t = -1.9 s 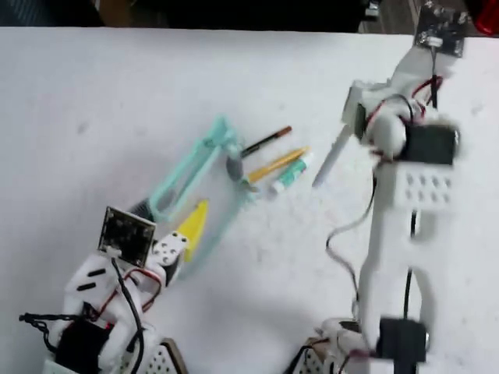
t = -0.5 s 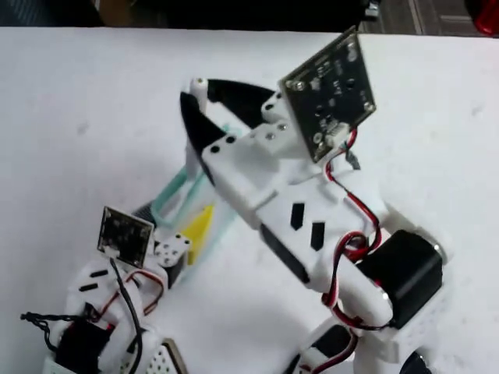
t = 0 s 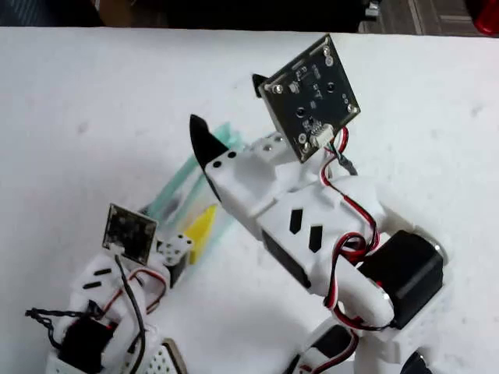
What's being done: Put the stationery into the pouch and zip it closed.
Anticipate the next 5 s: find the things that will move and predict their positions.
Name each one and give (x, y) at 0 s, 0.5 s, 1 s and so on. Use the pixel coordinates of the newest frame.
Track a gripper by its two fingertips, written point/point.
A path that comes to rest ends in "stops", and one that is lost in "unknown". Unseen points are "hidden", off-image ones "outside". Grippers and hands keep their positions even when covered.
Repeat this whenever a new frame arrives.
clear pouch with teal zipper: (200, 196) (200, 196) (178, 192) (173, 191) (172, 190) (172, 190) (172, 190) (175, 191) (181, 192) (188, 192) (188, 192)
black pen with red cap: hidden hidden (251, 150) (251, 150) (251, 150) (251, 150) (258, 158) (273, 154) (278, 116) (279, 71) (260, 116)
yellow pen: hidden (274, 166) (263, 163) (261, 163) (261, 163) (261, 163) (276, 168) (280, 172) stops
light blue and white eraser: hidden (252, 193) (238, 195) (235, 195) (235, 195) (235, 196) (237, 202) (238, 211) stops
left gripper: (216, 205)/(181, 187) (216, 205)/(181, 187) (178, 191)/(159, 185) (170, 188)/(154, 185) (170, 188)/(154, 185) (170, 188)/(154, 185) (170, 188)/(154, 185) (177, 189)/(159, 184) (189, 192)/(165, 183) (202, 196)/(171, 181) (202, 196)/(171, 181)
right gripper: (193, 115)/(254, 74) (229, 89)/(285, 63) (271, 108)/(304, 97) (274, 120)/(300, 116) (268, 131)/(290, 132) (264, 138)/(279, 142) (264, 134)/(274, 137) (274, 119)/(284, 121) (283, 79)/(294, 78) (292, 34)/(304, 29) (262, 62)/(282, 58)

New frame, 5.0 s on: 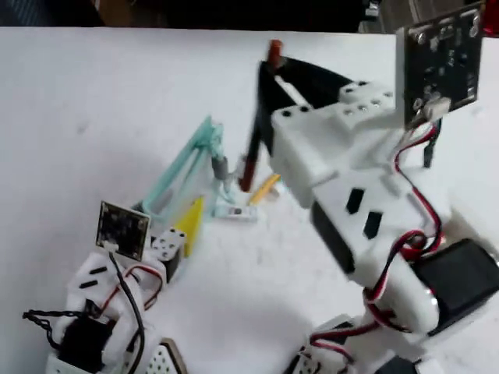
black pen with red cap: (260, 116) (180, 108) (172, 145) hidden (182, 189) stops
yellow pen: (280, 172) hidden (280, 172) (280, 172) (280, 172) (280, 172) (279, 172) (279, 172) (282, 175) (293, 145) (285, 129)
right gripper: (262, 62)/(282, 58) (168, 57)/(188, 51) (158, 111)/(175, 102) (175, 117)/(218, 93) (245, 104)/(284, 88) (301, 118)/(329, 119) (297, 132)/(320, 135) (292, 146)/(312, 151) (291, 148)/(303, 152) (301, 109)/(312, 112) (291, 90)/(307, 90)

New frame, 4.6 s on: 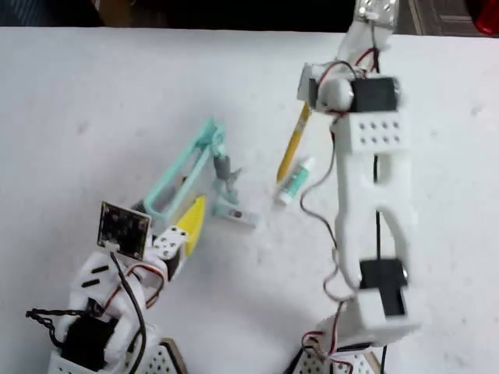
yellow pen: (296, 137) (282, 127) (269, 117) (197, 122) (182, 109) (171, 90) (174, 104) (182, 126) (180, 156) (179, 186) (179, 198)
right gripper: (303, 99)/(314, 102) (288, 88)/(305, 87) (273, 76)/(296, 72) (189, 82)/(211, 74) (165, 64)/(185, 55) (154, 42)/(176, 34) (159, 59)/(180, 51) (169, 87)/(189, 79) (178, 101)/(210, 85) (186, 115)/(231, 92) (243, 103)/(294, 87)

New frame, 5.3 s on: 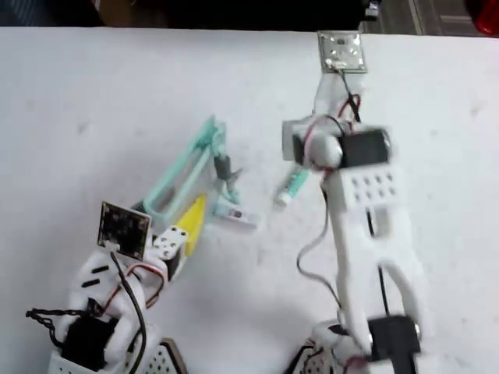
green and white glue stick: (296, 182) (296, 182) (296, 179) (258, 142) (204, 93) (180, 109) (186, 145) (165, 141) (161, 136) (172, 141) (173, 146)
left gripper: (205, 195)/(172, 180) (205, 195)/(172, 180) (205, 195)/(172, 180) (211, 198)/(174, 181) (219, 204)/(175, 182) (219, 206)/(175, 182) (219, 207)/(175, 182) (219, 207)/(175, 182) (219, 207)/(174, 182) (218, 207)/(173, 182) (214, 202)/(168, 179)
right gripper: (291, 146)/(325, 142) (287, 164)/(319, 168) (288, 170)/(310, 176) (244, 136)/(268, 133) (181, 90)/(214, 74) (159, 113)/(190, 93) (166, 148)/(195, 125) (145, 137)/(173, 116) (139, 128)/(167, 109) (149, 133)/(176, 115) (154, 141)/(181, 122)

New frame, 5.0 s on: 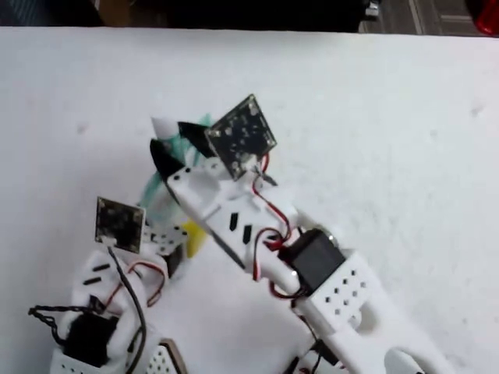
clear pouch with teal zipper: (186, 191) (186, 191) (180, 190) (153, 185) (151, 185) (149, 185) (156, 186) (181, 191) (198, 195) (197, 196) (192, 196)
yellow pen: hidden hidden hidden (161, 196) (160, 195) (159, 194) (169, 199) (192, 203) hidden hidden hidden
light blue and white eraser: hidden hidden (237, 215) (235, 215) hidden hidden (257, 171) (269, 139) (208, 132) (179, 148) (169, 153)
left gripper: (214, 202)/(168, 179) (212, 198)/(165, 178) (198, 191)/(157, 178) (147, 178)/(132, 178) (146, 177)/(131, 178) (145, 177)/(130, 178) (153, 178)/(137, 178) (179, 186)/(163, 182) (212, 204)/(183, 188) (218, 210)/(185, 190) (215, 213)/(182, 191)
right gripper: (152, 140)/(179, 122) (175, 151)/(216, 119) (218, 144)/(264, 114) (235, 201)/(259, 177) (233, 211)/(250, 191) (230, 222)/(242, 205) (245, 198)/(259, 183) (259, 145)/(279, 135) (194, 135)/(218, 121) (166, 154)/(189, 138) (158, 158)/(178, 144)

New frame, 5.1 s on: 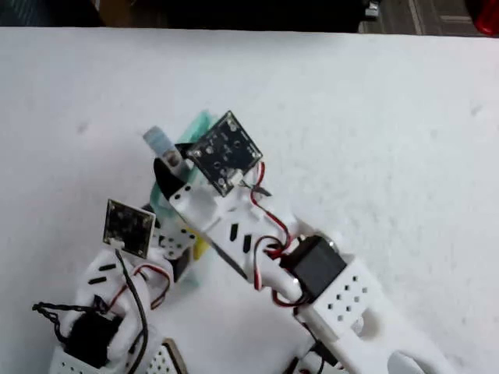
light blue and white eraser: (167, 153) (177, 159) (179, 156) (169, 157) hidden (154, 168) hidden (171, 206) hidden hidden hidden
left gripper: (214, 213)/(182, 191) (213, 211)/(179, 190) (213, 208)/(178, 188) (212, 207)/(177, 188) (211, 207)/(176, 188) (210, 206)/(174, 187) (209, 205)/(174, 186) (205, 199)/(174, 184) (199, 197)/(181, 188) stops
right gripper: (156, 159)/(176, 145) (168, 173)/(189, 159) (174, 175)/(193, 161) (171, 179)/(189, 163) (177, 191)/(196, 172) (168, 190)/(185, 171) (162, 178)/(185, 158) (183, 151)/(207, 133) (207, 157)/(226, 141) (214, 167)/(231, 152) (212, 162)/(230, 148)

